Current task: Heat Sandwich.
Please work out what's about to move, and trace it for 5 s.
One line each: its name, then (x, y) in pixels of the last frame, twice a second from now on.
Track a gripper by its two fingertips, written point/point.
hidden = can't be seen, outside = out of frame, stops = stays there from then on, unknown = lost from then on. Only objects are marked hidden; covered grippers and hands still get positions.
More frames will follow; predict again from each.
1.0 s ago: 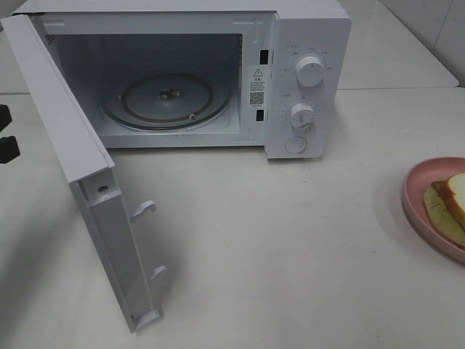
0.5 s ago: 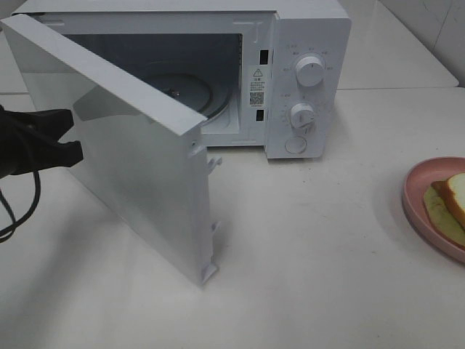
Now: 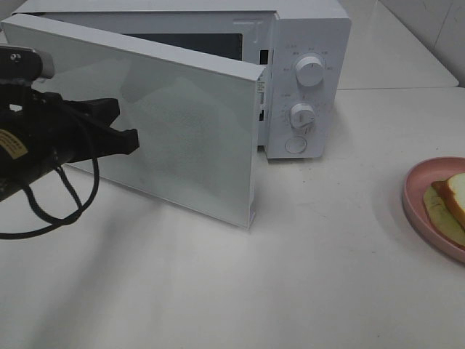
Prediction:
white microwave door: (140, 122) (144, 110) (147, 97) (148, 92) stops
black robot gripper: (136, 135)/(137, 145) (180, 112)/(181, 123) (225, 90)/(225, 100) (249, 88)/(249, 98) (258, 88)/(257, 98) (250, 89)/(249, 99) (228, 111)/(228, 121) (220, 148)/(218, 159) (163, 168)/(159, 180) outside outside

